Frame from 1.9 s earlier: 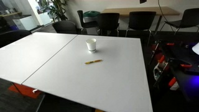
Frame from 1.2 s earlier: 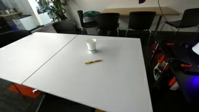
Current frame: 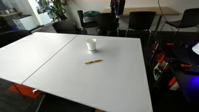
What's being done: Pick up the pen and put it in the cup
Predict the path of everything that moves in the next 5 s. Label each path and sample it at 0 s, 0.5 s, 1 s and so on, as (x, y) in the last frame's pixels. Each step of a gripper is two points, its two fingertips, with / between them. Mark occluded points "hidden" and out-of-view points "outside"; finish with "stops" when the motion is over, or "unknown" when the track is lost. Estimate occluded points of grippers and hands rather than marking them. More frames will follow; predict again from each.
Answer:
gripper: (111, 16)/(116, 22) (104, 26)/(109, 33) (100, 33)/(105, 40) (100, 33)/(104, 39) (96, 40)/(100, 46) (93, 48)/(97, 54) (94, 52)/(97, 59) (93, 54)/(96, 61) (92, 56)/(95, 63) (92, 58)/(94, 64) (92, 60)/(94, 65)

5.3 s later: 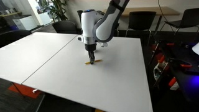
yellow pen: (94, 62) (92, 62) (90, 56) (86, 46) (84, 39) (85, 35) (86, 33) (87, 32) (86, 33) (86, 35) (87, 37)
gripper: (91, 61)/(92, 64) (90, 62)/(91, 63) (87, 56)/(88, 57) (83, 46)/(83, 48) (81, 36)/(81, 38) (83, 33)/(82, 35) (85, 31)/(84, 33) (86, 29)/(85, 31) (85, 30)/(84, 31) (84, 32)/(83, 33) (85, 35)/(84, 36)

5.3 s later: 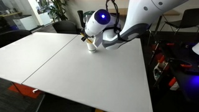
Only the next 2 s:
yellow pen: (87, 38) (88, 38) (89, 39) (91, 44) (91, 46)
gripper: (86, 36)/(85, 37) (86, 36)/(85, 38) (90, 36)/(87, 39) (91, 32)/(85, 39) (91, 27)/(84, 33)

